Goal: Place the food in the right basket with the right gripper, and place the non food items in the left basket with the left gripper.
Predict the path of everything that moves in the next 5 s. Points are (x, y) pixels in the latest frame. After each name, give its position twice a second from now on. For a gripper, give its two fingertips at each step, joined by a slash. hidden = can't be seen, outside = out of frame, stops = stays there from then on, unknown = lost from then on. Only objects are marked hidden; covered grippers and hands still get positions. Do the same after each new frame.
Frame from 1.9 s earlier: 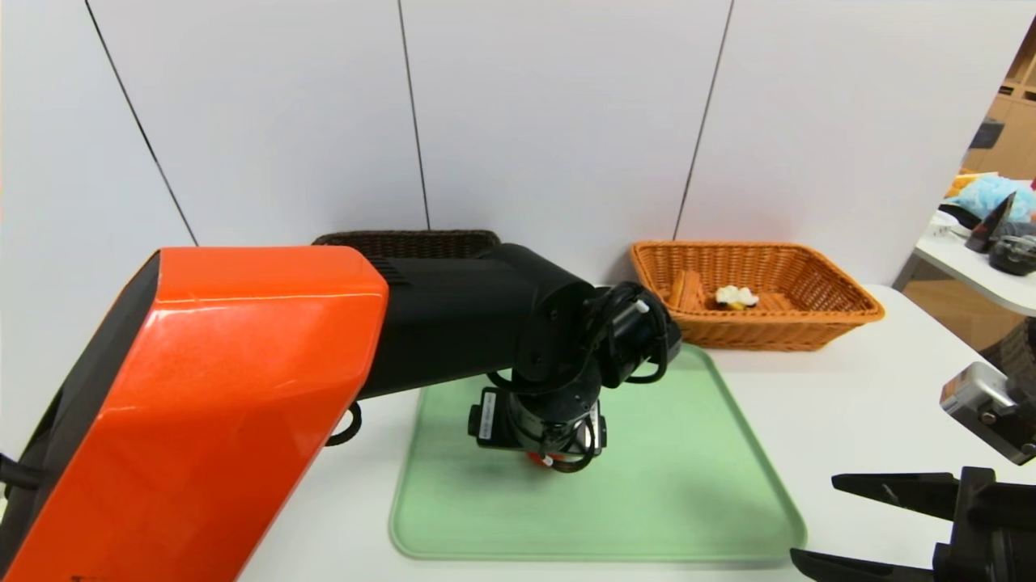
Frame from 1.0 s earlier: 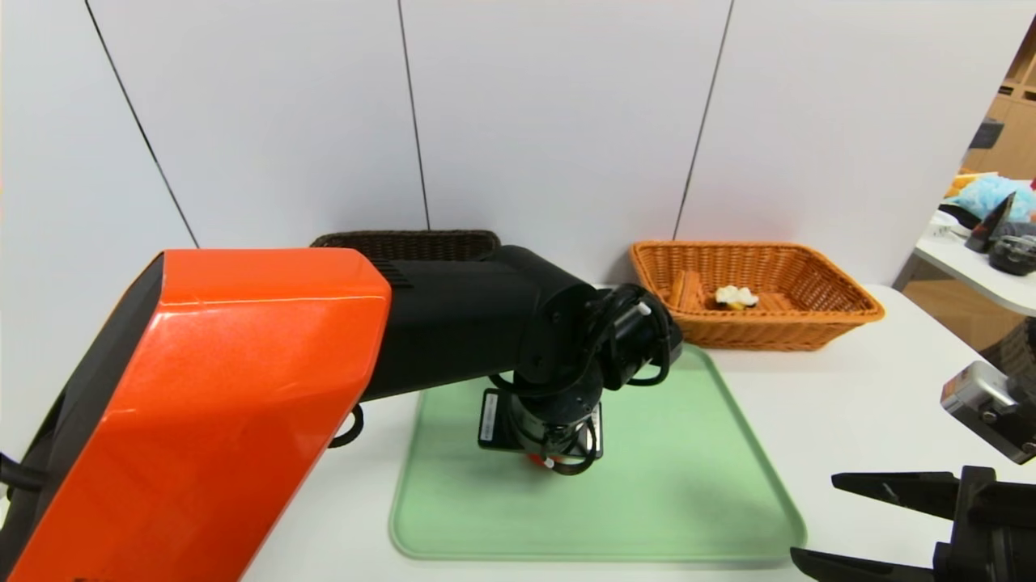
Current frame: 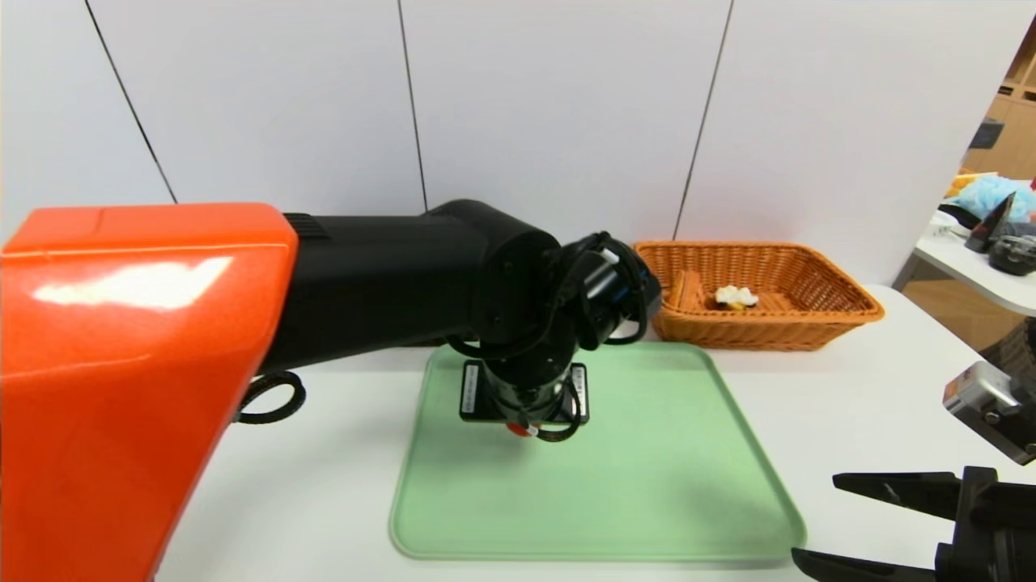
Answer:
small red toy: (523, 420) (456, 331) (397, 258) (389, 258) (391, 270) (395, 283) (398, 296) stops
robot's left gripper: (517, 400)/(546, 401) (447, 316)/(473, 313) (384, 241)/(406, 235) (375, 240)/(393, 234) (381, 261)/(398, 255) (386, 276)/(403, 271) (386, 282)/(406, 276) (372, 273)/(419, 258) (343, 253)/(409, 230) (287, 292)/(379, 266) (215, 327)/(326, 300)
robot's right gripper: (801, 531)/(849, 462) (803, 532)/(850, 463) (803, 540)/(850, 470) (802, 537)/(849, 468) (802, 537)/(850, 468) (801, 537)/(849, 468) (802, 537)/(849, 469) (802, 536)/(850, 468) (805, 531)/(853, 463) (841, 523)/(887, 446) (906, 547)/(949, 457)

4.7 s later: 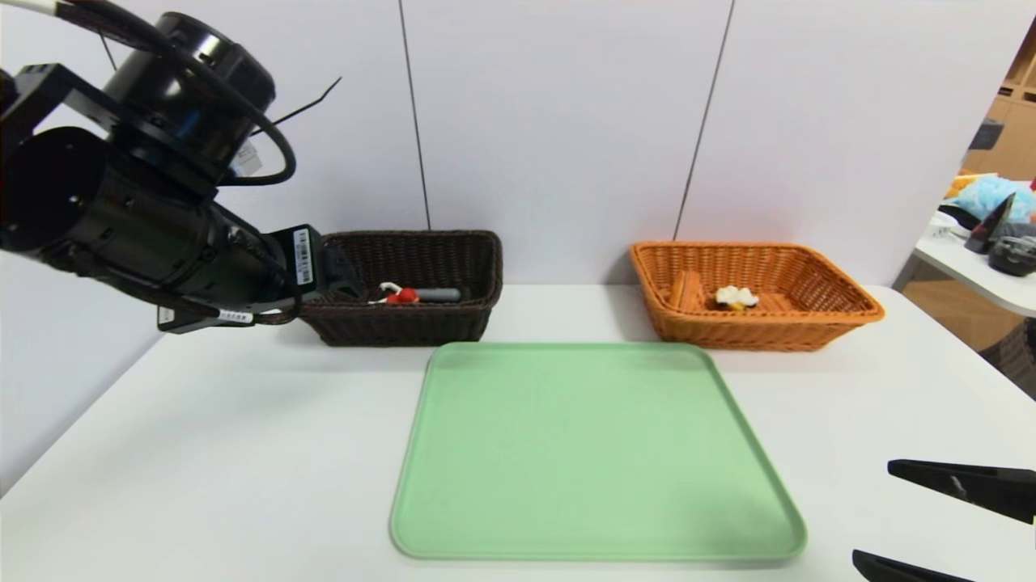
robot's left gripper: (258, 303)/(358, 277) (194, 344)/(310, 318) (116, 406)/(245, 384) (33, 457)/(169, 425) outside/(70, 459) outside outside outside outside outside outside
robot's right gripper: (864, 529)/(908, 448) (924, 547)/(969, 456) (985, 515)/outside outside outside outside outside outside outside outside outside

